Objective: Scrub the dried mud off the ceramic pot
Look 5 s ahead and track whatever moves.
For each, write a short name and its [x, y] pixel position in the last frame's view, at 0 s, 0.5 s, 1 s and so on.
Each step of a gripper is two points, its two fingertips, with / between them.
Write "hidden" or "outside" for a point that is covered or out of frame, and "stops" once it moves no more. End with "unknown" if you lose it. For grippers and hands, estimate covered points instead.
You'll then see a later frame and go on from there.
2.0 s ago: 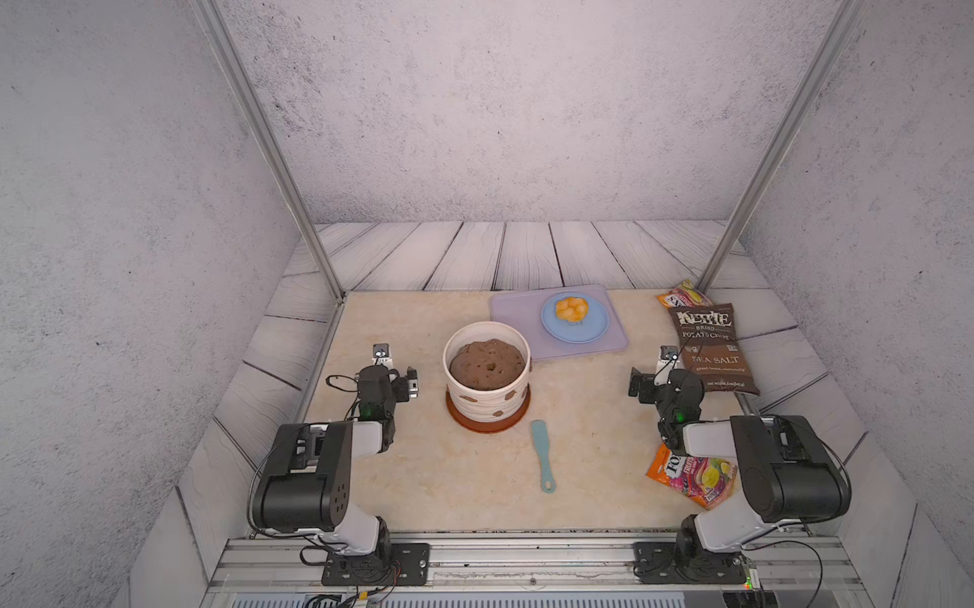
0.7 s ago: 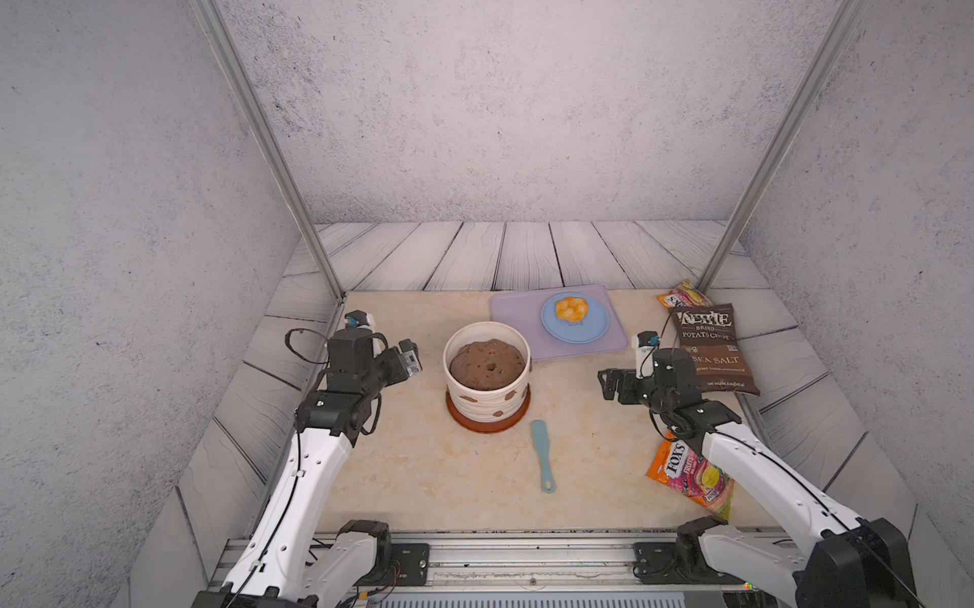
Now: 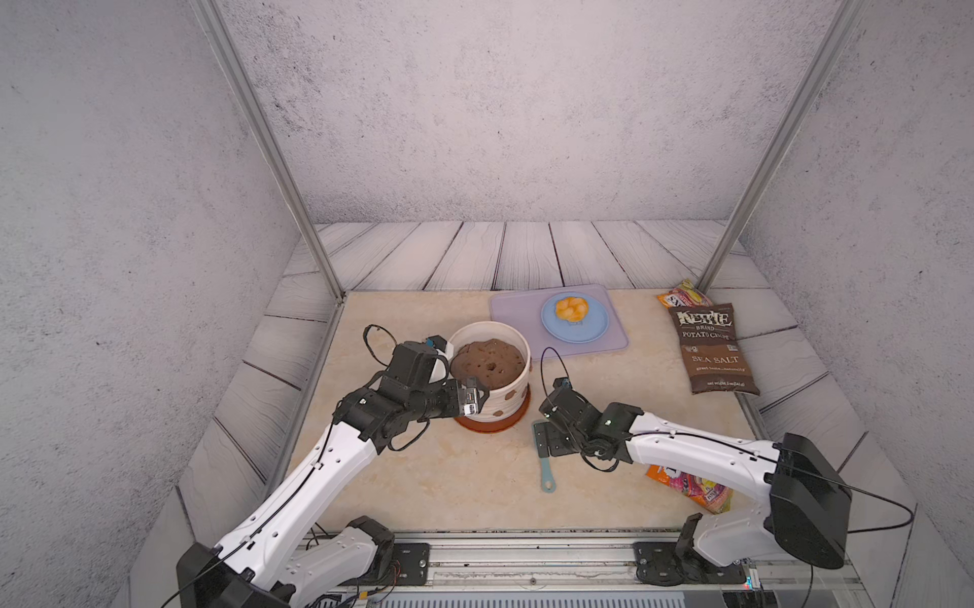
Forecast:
light blue scrub brush: [543, 454] [543, 454] [543, 454] [547, 442] [550, 430] [548, 409] [544, 386] [536, 369] [526, 353] [519, 340] [522, 337]
robot's left gripper: [451, 397]/[487, 392] [458, 412]/[493, 408] [458, 416]/[494, 413] [460, 416]/[496, 413] [469, 406]/[503, 400] [495, 369]/[524, 355] [522, 363]/[543, 353] [533, 354]/[540, 350] [524, 334]/[528, 332] [510, 304]/[513, 303] [507, 294]/[509, 293]
robot's right gripper: [538, 438]/[577, 431] [532, 460]/[558, 456] [535, 458]/[549, 457] [540, 457]/[548, 456] [543, 439]/[551, 438] [545, 402]/[553, 400] [536, 383]/[543, 380] [529, 386]/[536, 382] [523, 382]/[545, 373] [528, 354]/[545, 356] [527, 335]/[529, 341]

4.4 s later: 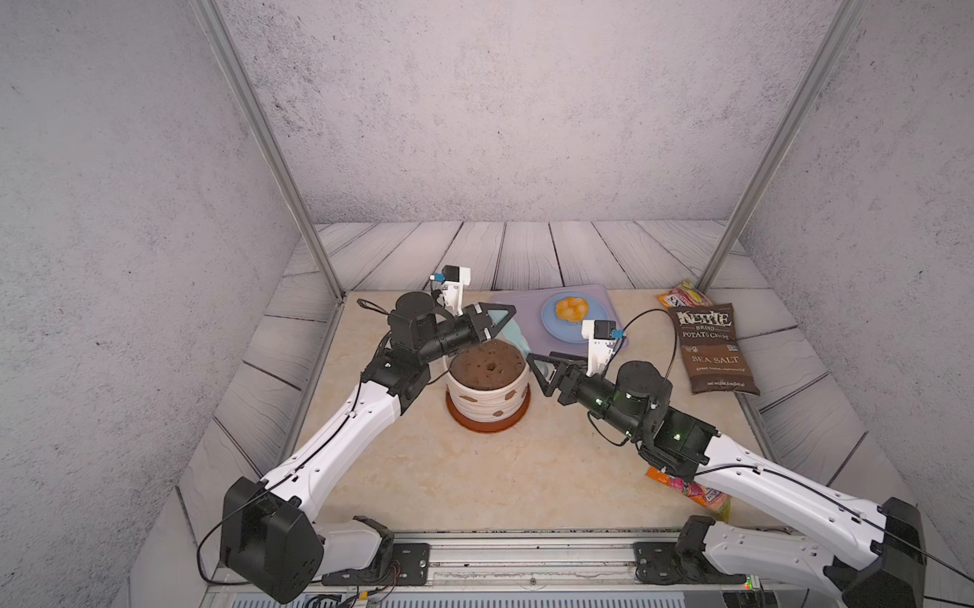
light blue scrub brush: [519, 340] [522, 337] [524, 334] [527, 337] [530, 367] [517, 394] [508, 399] [500, 401] [494, 405] [488, 412] [494, 424]
robot's left gripper: [510, 309]/[514, 307] [507, 293]/[509, 291] [508, 299]/[510, 297] [503, 311]/[513, 302] [445, 356]/[474, 338] [434, 376]/[458, 363] [444, 386]/[455, 379] stops
robot's right gripper: [528, 357]/[548, 356] [527, 339]/[530, 346] [523, 334]/[523, 338] [530, 332]/[530, 333] [540, 366]/[541, 366] [523, 397]/[524, 396] [510, 402]/[511, 401] [500, 404]/[501, 403] [496, 408]/[498, 407] [490, 409]/[492, 408] [496, 426]/[497, 425]

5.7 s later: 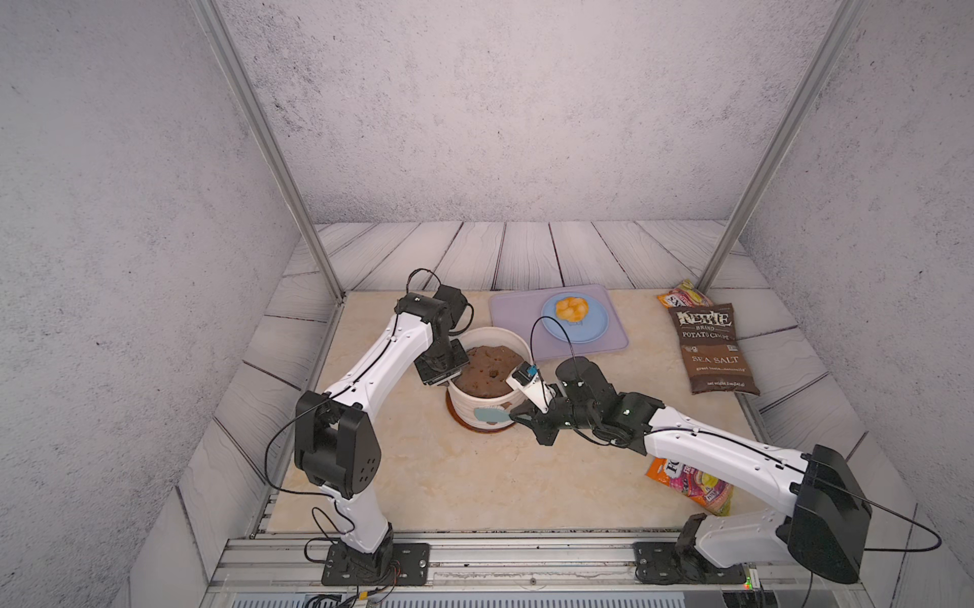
light blue scrub brush: [507, 416] [504, 426] [513, 436] [511, 429] [509, 422] [507, 418] [508, 426] stops
robot's left gripper: [447, 383]/[451, 382] [446, 383]/[450, 381] [445, 381]/[449, 380] [443, 379]/[448, 379] [442, 378]/[447, 377] [442, 378]/[447, 377] [443, 377]/[447, 376] [443, 367]/[447, 367] [446, 356]/[450, 357] [436, 356]/[453, 360] [432, 377]/[455, 368]
robot's right gripper: [510, 418]/[511, 416] [506, 425]/[507, 423] [514, 437]/[515, 436] [510, 447]/[511, 445] [504, 412]/[505, 410] [516, 416]/[516, 414] [522, 439]/[522, 438] [515, 444]/[515, 442] [511, 435]/[512, 434] stops

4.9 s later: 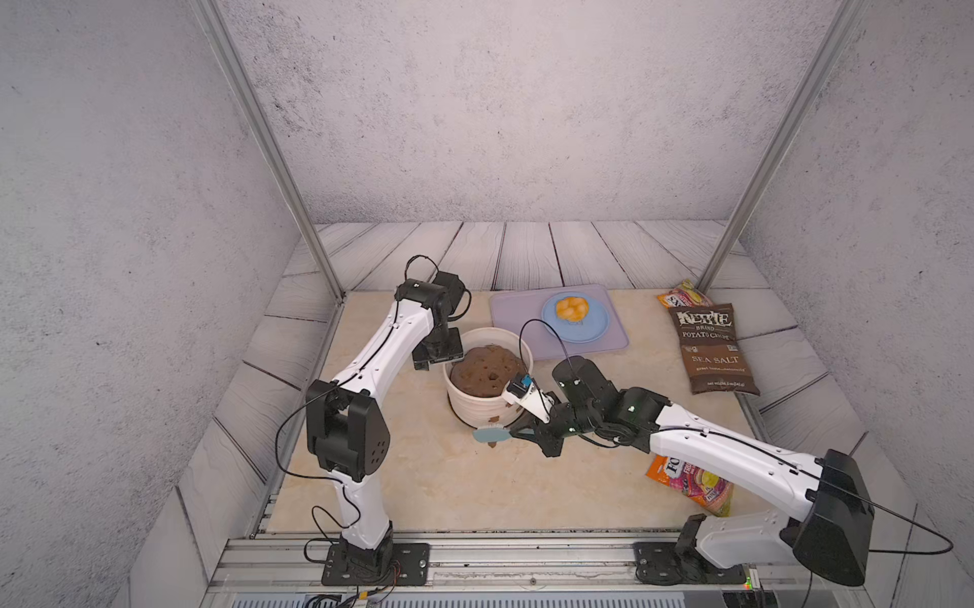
light blue scrub brush: [507, 433] [508, 429] [509, 425] [512, 427] [516, 431] [520, 436] [520, 430] [516, 416] [514, 409] [522, 424] [520, 423]
robot's left gripper: [428, 368]/[452, 363] [450, 403]/[465, 391] [458, 400]/[462, 397] [458, 400]/[461, 397] [458, 399]/[462, 397] [458, 398]/[461, 395] [457, 392]/[461, 389] [455, 382]/[460, 381] stops
robot's right gripper: [511, 435]/[512, 433] [512, 432]/[513, 431] [511, 424]/[512, 422] [508, 423]/[509, 421] [508, 424]/[509, 422] [519, 438]/[519, 436] [522, 441]/[523, 439] [515, 415]/[516, 413] [517, 406]/[518, 404] [523, 425]/[524, 424] [524, 444]/[525, 442]

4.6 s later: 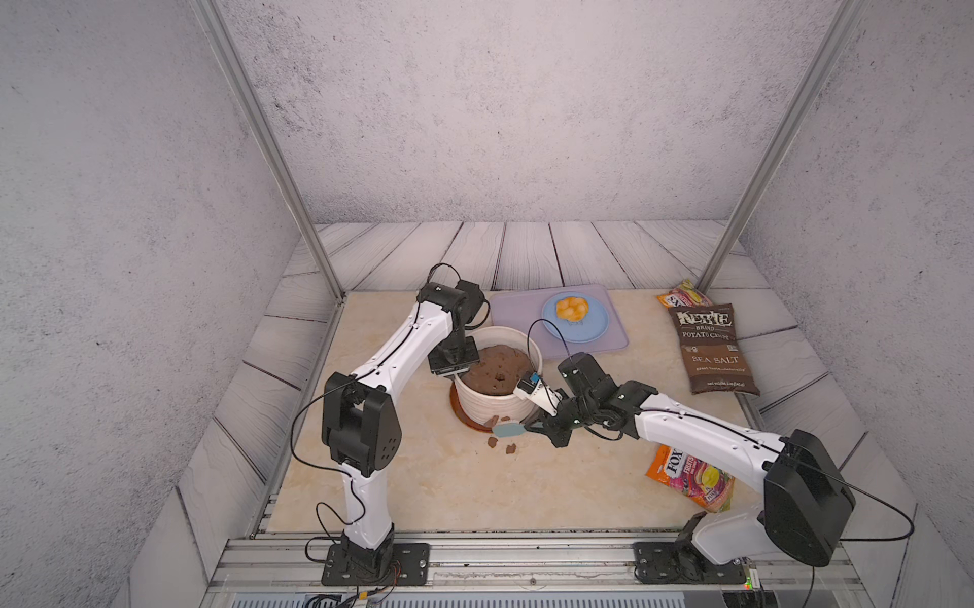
robot's left gripper: [455, 378]/[459, 377] [454, 377]/[458, 376] [453, 375]/[458, 374] [455, 373]/[459, 373] [455, 372]/[459, 372] [454, 367]/[458, 367] [456, 356]/[460, 357] [455, 354]/[460, 356] [444, 354]/[463, 357] [447, 375]/[470, 367] [460, 404]/[474, 394]

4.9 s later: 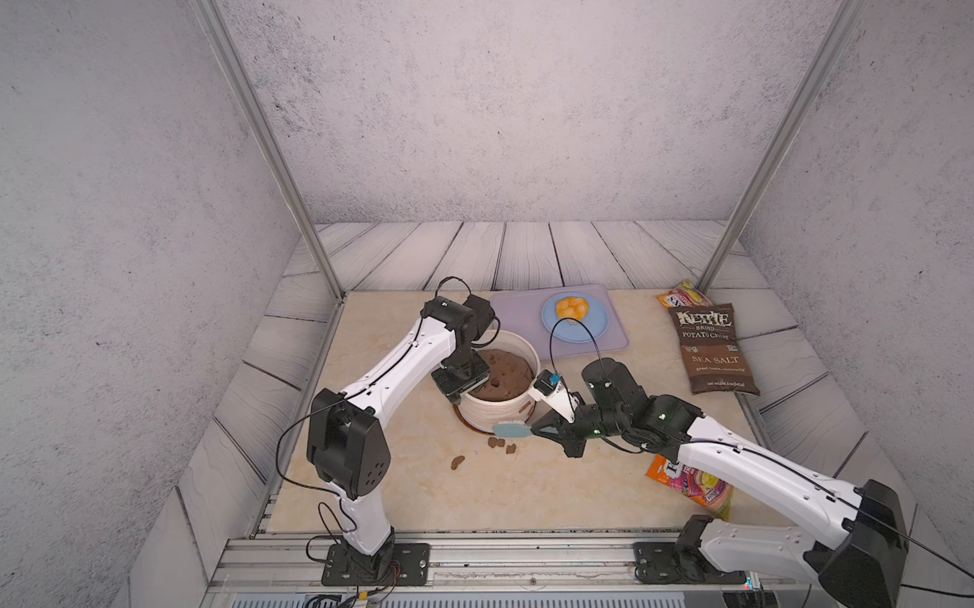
light blue scrub brush: [528, 430] [527, 430] [526, 429] [525, 429] [519, 420] [511, 415] [511, 417] [514, 430] [514, 448] [519, 432] [521, 428]
robot's left gripper: [458, 402]/[474, 391] [467, 404]/[473, 399] [467, 401]/[471, 398] [462, 392]/[466, 389] [458, 380]/[463, 379] stops
robot's right gripper: [532, 432]/[533, 430] [532, 432]/[533, 430] [532, 431]/[533, 429] [530, 429]/[530, 428] [523, 422]/[524, 420] [516, 416]/[517, 414] [515, 417]/[516, 415] [522, 429]/[523, 427] [518, 451]/[518, 449] [519, 434]/[520, 432] [524, 426]/[525, 424]

